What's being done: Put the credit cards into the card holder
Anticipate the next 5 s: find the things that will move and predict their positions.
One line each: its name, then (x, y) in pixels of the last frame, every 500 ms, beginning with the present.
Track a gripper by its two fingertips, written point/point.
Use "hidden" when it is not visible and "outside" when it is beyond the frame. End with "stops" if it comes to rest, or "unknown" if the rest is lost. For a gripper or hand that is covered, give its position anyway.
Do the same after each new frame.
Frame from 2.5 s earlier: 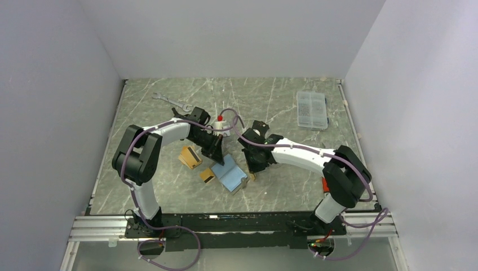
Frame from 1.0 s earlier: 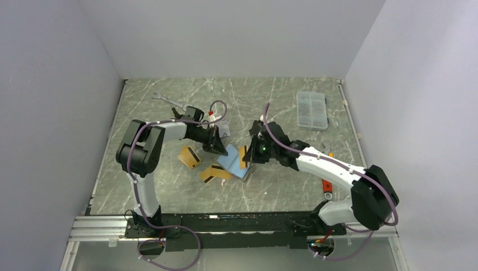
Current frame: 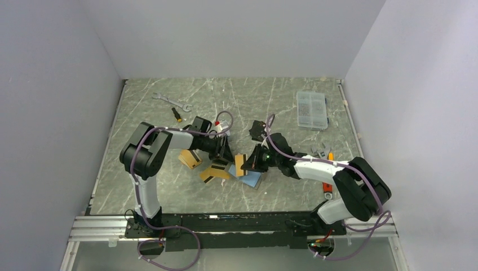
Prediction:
gold card with black stripe: (240, 165) (243, 169) (241, 170) (242, 172) (246, 175) (247, 174) (248, 173) (246, 173) (244, 174) (242, 176) (239, 178)
robot's left gripper: (231, 165)/(236, 163) (229, 166)/(234, 166) (229, 152)/(235, 158) (236, 162)/(236, 167) (233, 163)/(233, 168) (234, 167)/(233, 173) stops
robot's right gripper: (242, 167)/(242, 167) (242, 171)/(243, 171) (242, 172)/(242, 172) (242, 173)/(242, 173) (246, 175)/(246, 175) (250, 172)/(250, 172) (249, 171)/(254, 172) (253, 171)/(253, 171) (249, 170)/(250, 170) (246, 173)/(247, 174) (245, 175)/(246, 176)

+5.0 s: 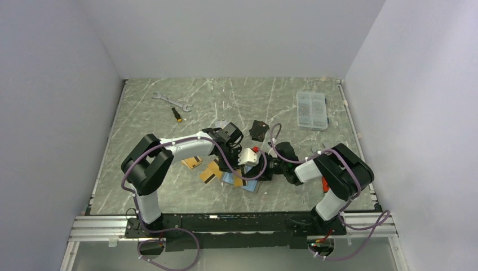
blue open card holder: (242, 179) (241, 180) (241, 180) (240, 180) (240, 180) (240, 180) (246, 176) (252, 174) stops
gold card with black stripe: (239, 178) (239, 178) (238, 178) (240, 178) (239, 176) (235, 177) (242, 175) (247, 174) (248, 174) (247, 175) (244, 176)
robot's right gripper: (245, 175)/(246, 176) (242, 178)/(243, 179) (242, 181)/(242, 181) (244, 180)/(244, 180) (245, 177)/(245, 177) (240, 177)/(240, 177) (240, 171)/(246, 175) (247, 172)/(255, 175) (253, 172)/(254, 172) stops

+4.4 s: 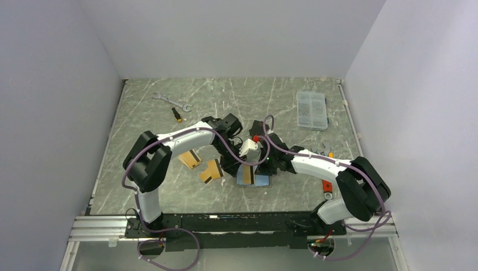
robot's left gripper: (236, 174)/(236, 177) (234, 175)/(234, 178) (230, 178)/(230, 181) (230, 178)/(230, 181) (227, 179)/(228, 182) (228, 179)/(228, 181) (218, 146)/(221, 163) (199, 113)/(207, 127) (200, 112)/(213, 119) (200, 122)/(214, 126) (185, 118)/(198, 120)
robot's right gripper: (256, 172)/(256, 172) (255, 174)/(255, 174) (250, 175)/(250, 175) (251, 180)/(252, 180) (251, 177)/(251, 177) (248, 177)/(248, 177) (254, 164)/(258, 166) (240, 127)/(249, 129) (232, 123)/(241, 125) (223, 108)/(233, 109) (218, 117)/(229, 115)

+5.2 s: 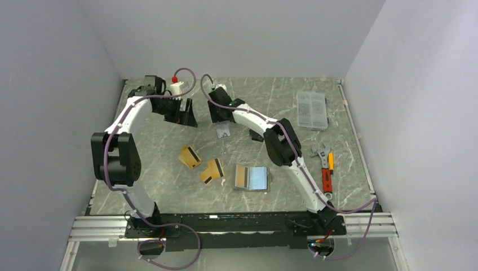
silver card: (223, 130) (225, 134) (226, 138) (227, 141) stops
robot's left gripper: (184, 122)/(197, 125) (181, 124)/(194, 129) (180, 131)/(194, 135) (192, 131)/(205, 141) (203, 125)/(213, 139) (211, 124)/(220, 139) (212, 125)/(220, 140) (214, 125)/(222, 140) (216, 125)/(223, 140) (217, 124)/(224, 138) (220, 125)/(226, 138)
robot's right gripper: (216, 120)/(226, 117) (222, 129)/(231, 128) (223, 133)/(233, 134) (233, 135)/(242, 137) (230, 139)/(237, 141) stops

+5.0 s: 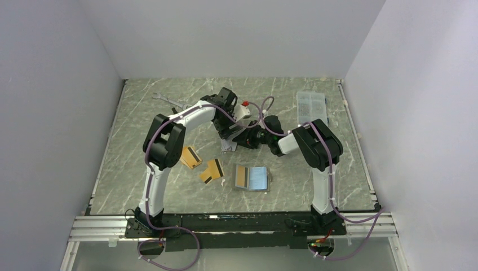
silver card: (229, 143) (234, 144) (238, 146) (242, 145) (238, 137) (233, 129) (232, 124) (230, 124) (228, 123) (228, 126) (229, 130)
robot's left gripper: (221, 125)/(227, 138) (225, 127)/(231, 141) (221, 127)/(228, 140) (211, 122)/(219, 132) (219, 123)/(225, 133) (228, 131)/(227, 136) (228, 133)/(227, 136) (229, 132)/(229, 132) (225, 131)/(225, 131) (226, 134)/(226, 134) (227, 135)/(227, 135)
robot's right gripper: (233, 141)/(236, 143) (234, 142)/(235, 143) (237, 142)/(238, 142) (243, 145)/(243, 146) (239, 127)/(239, 127) (230, 125)/(230, 125) (228, 120)/(228, 120) (227, 121)/(227, 121) (235, 122)/(236, 121) (234, 122)/(237, 122) (226, 122)/(228, 122)

